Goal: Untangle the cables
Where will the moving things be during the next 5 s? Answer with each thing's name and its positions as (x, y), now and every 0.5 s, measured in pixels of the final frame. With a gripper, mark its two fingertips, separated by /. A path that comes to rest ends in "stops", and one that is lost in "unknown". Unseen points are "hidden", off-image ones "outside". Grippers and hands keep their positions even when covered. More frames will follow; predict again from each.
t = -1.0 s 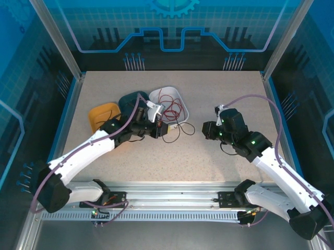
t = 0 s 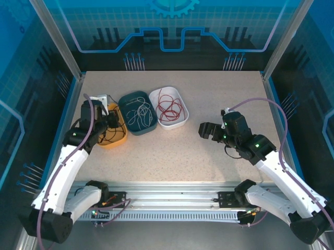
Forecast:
black cable: (113, 122) (110, 124) (111, 126) (111, 127) stops
robot's left gripper: (115, 114)/(115, 114) (105, 121)/(105, 121) (104, 125)/(104, 125) (103, 127)/(103, 127) (103, 127)/(105, 126) (101, 128)/(107, 123) (95, 128)/(109, 117) (94, 124)/(108, 115) (99, 123)/(114, 118) (100, 121)/(116, 119) (104, 122)/(120, 122)
robot's right gripper: (203, 127)/(221, 131) (204, 129)/(223, 132) (204, 129)/(223, 132) (204, 129)/(222, 132) (204, 129)/(223, 132) (204, 128)/(222, 132) (204, 128)/(223, 132) (213, 131)/(233, 135) (220, 130)/(241, 132) (225, 127)/(245, 127) (228, 123)/(248, 124)

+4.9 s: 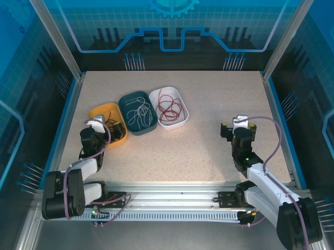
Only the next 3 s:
robot's left gripper: (103, 123)/(119, 122) (106, 121)/(122, 121) (109, 115)/(126, 115) stops
robot's right gripper: (227, 123)/(248, 124) (228, 123)/(248, 125) (226, 121)/(246, 123) (221, 120)/(239, 120) (216, 115)/(233, 113) stops

